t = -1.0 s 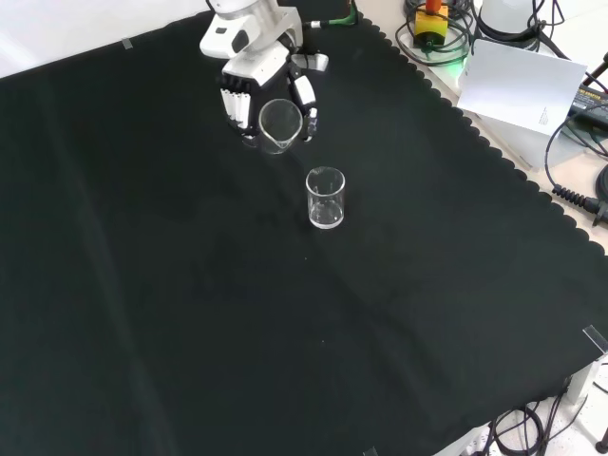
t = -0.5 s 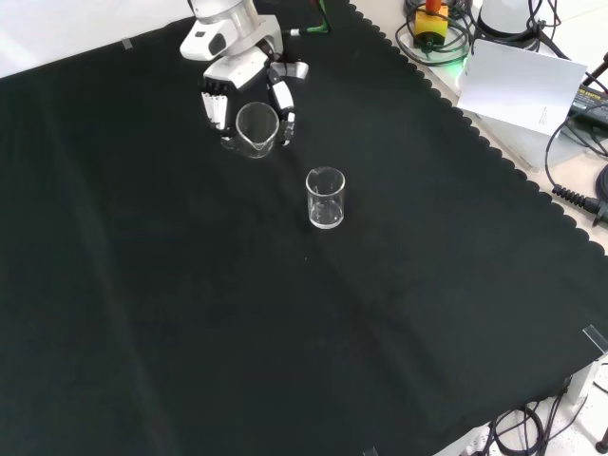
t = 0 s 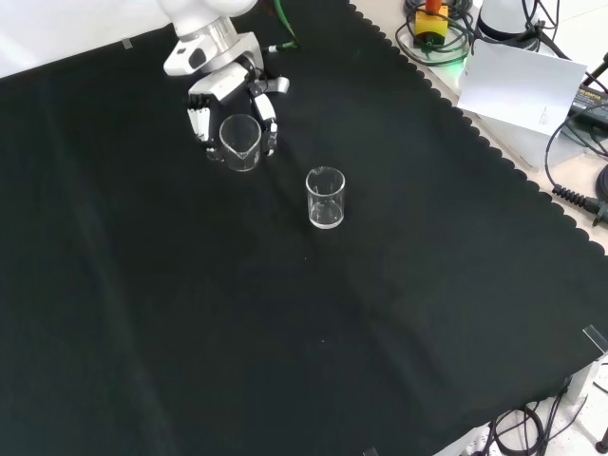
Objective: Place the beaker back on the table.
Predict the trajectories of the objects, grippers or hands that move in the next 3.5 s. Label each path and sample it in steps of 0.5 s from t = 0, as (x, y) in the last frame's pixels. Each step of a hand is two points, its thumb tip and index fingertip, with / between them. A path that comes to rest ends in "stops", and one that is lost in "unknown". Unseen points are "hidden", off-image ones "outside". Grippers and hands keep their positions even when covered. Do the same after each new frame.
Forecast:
clear glass beaker with spout: (240, 142) (246, 162) (242, 174) (237, 175) (239, 180) (237, 175) (237, 178) (237, 180)
white and black robot hand: (269, 153)/(216, 156) (275, 171)/(221, 175) (270, 180)/(219, 185) (264, 180)/(215, 187) (266, 185)/(219, 192) (263, 180)/(217, 186) (265, 173)/(209, 181) (267, 166)/(201, 177)

